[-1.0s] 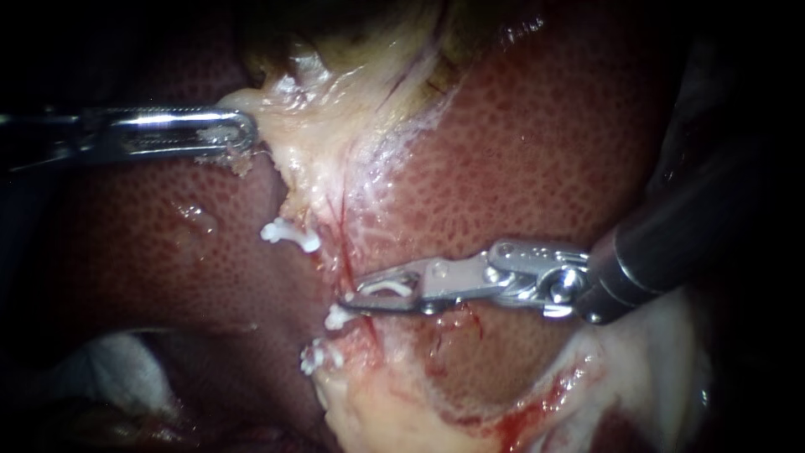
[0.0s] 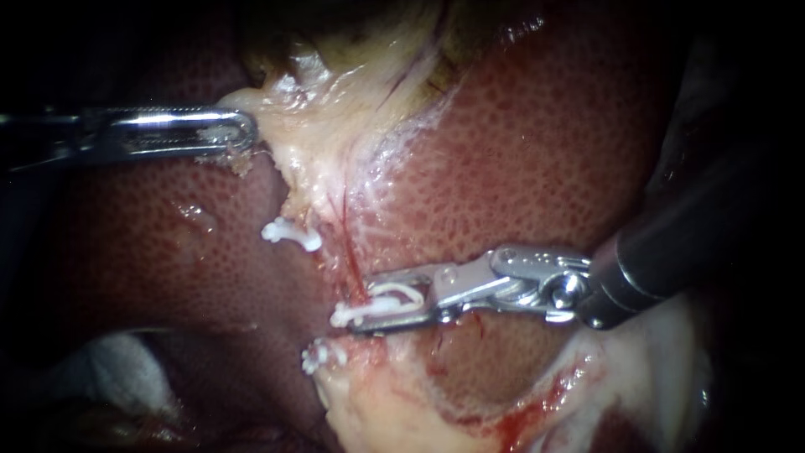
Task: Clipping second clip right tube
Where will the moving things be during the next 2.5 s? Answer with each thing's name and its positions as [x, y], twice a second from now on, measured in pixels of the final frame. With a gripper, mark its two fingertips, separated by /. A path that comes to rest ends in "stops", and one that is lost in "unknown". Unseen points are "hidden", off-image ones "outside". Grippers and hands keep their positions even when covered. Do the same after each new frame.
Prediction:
white surgical clip: [387, 299] [391, 289] [366, 311] [360, 307] [353, 304] [348, 301]
right gripper: [367, 282]/[348, 330] [369, 268]/[352, 323] [345, 288]/[322, 345] [332, 292]/[316, 334] [319, 295]/[309, 322] [308, 298]/[304, 313]

